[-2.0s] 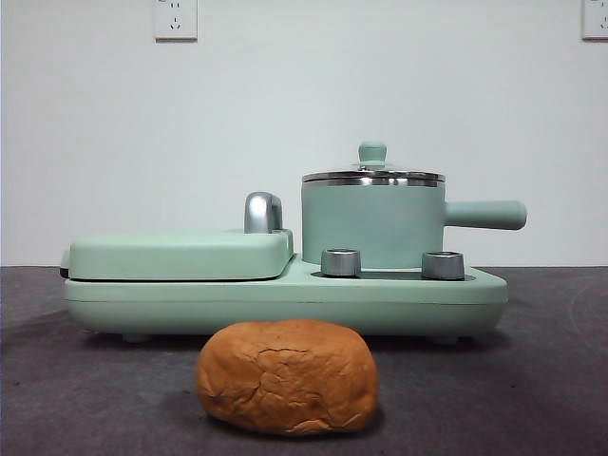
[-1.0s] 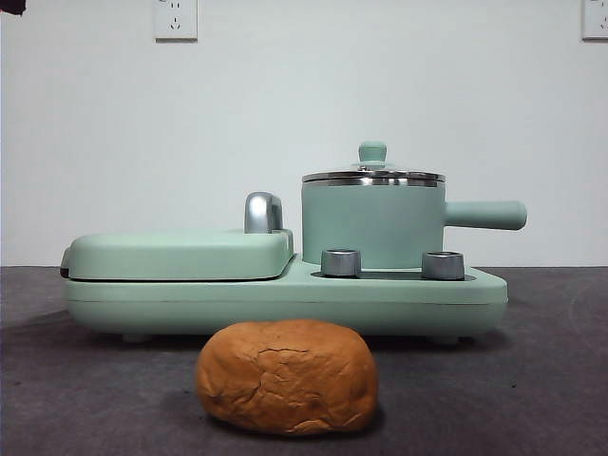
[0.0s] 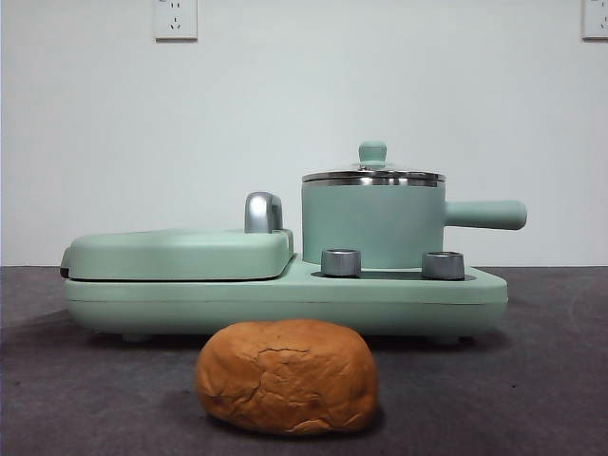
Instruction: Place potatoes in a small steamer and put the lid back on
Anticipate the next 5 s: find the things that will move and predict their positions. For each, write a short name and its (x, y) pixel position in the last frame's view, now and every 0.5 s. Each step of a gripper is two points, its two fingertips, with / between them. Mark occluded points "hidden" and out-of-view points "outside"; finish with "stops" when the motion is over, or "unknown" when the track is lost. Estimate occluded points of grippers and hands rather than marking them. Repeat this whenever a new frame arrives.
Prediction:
glass lid with green knob: (373, 168) (373, 168) (373, 168) (373, 168) (373, 168) (373, 168) (373, 168) (373, 168) (372, 147) (353, 93) (288, 35)
left gripper: outside (225, 48)/(263, 30) (299, 95)/(336, 82) (355, 119)/(392, 109) (358, 156)/(402, 150) (384, 157)/(395, 154) (386, 157)/(394, 154) (386, 157)/(394, 154) (384, 131)/(393, 128) (365, 71)/(375, 67) (301, 11)/(312, 7)

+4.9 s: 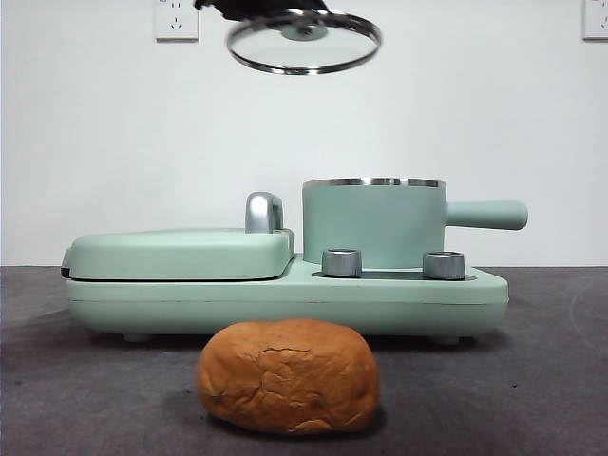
glass lid with green knob: (304, 40) (247, 24) (187, 0) (116, 0) (84, 0) stops
brown potato: (287, 377) (287, 377) (287, 377) (287, 377) (287, 377) (288, 371) (294, 305) (333, 169) (387, 41) (394, 63) (374, 145)
left gripper: (318, 15)/(329, 10) (260, 0)/(273, 0) outside outside outside outside outside outside outside outside outside
right gripper: outside (549, 16)/(578, 26) (450, 79)/(474, 92) (368, 149)/(390, 157) (314, 277)/(331, 273) (283, 360)/(320, 343) (286, 296)/(334, 282) (318, 156)/(375, 149) (369, 22)/(425, 26) (379, 49)/(427, 50) (361, 138)/(402, 134)

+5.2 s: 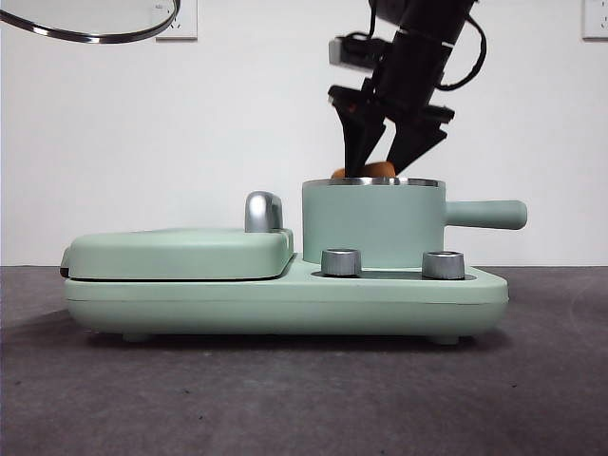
glass lid with green knob: (80, 0) (80, 0) (80, 0) (80, 0) (80, 0) (128, 5) (222, 28) (306, 70) (340, 106) (357, 135) (366, 156)
brown potato: (364, 183) (371, 194) hidden hidden hidden hidden hidden hidden hidden hidden hidden
left gripper: outside outside outside outside outside outside outside (316, 43)/(328, 37) (350, 85)/(361, 80) (369, 118)/(378, 114) (377, 144)/(386, 140)
right gripper: (351, 179)/(390, 174) (360, 190)/(394, 185) (359, 191)/(395, 188) (393, 36)/(439, 38) outside outside outside outside outside outside outside

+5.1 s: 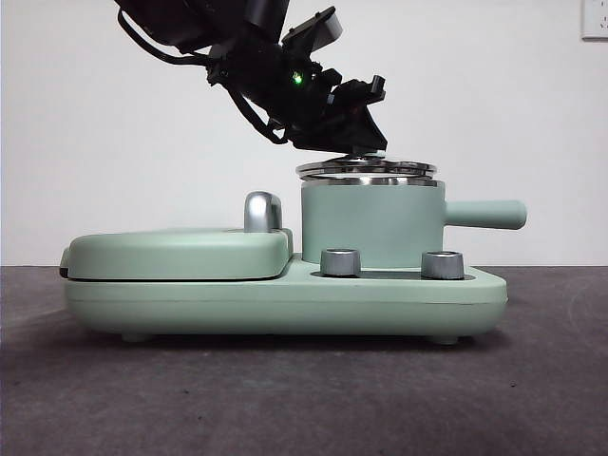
left gripper: (378, 150)/(387, 146) (383, 154)/(391, 151) (372, 155)/(396, 151) (360, 156)/(402, 151) (343, 140)/(384, 123) (277, 97)/(314, 70) (185, 81)/(224, 51) (95, 79)/(139, 44) (41, 55)/(86, 11) (10, 35)/(55, 0) outside

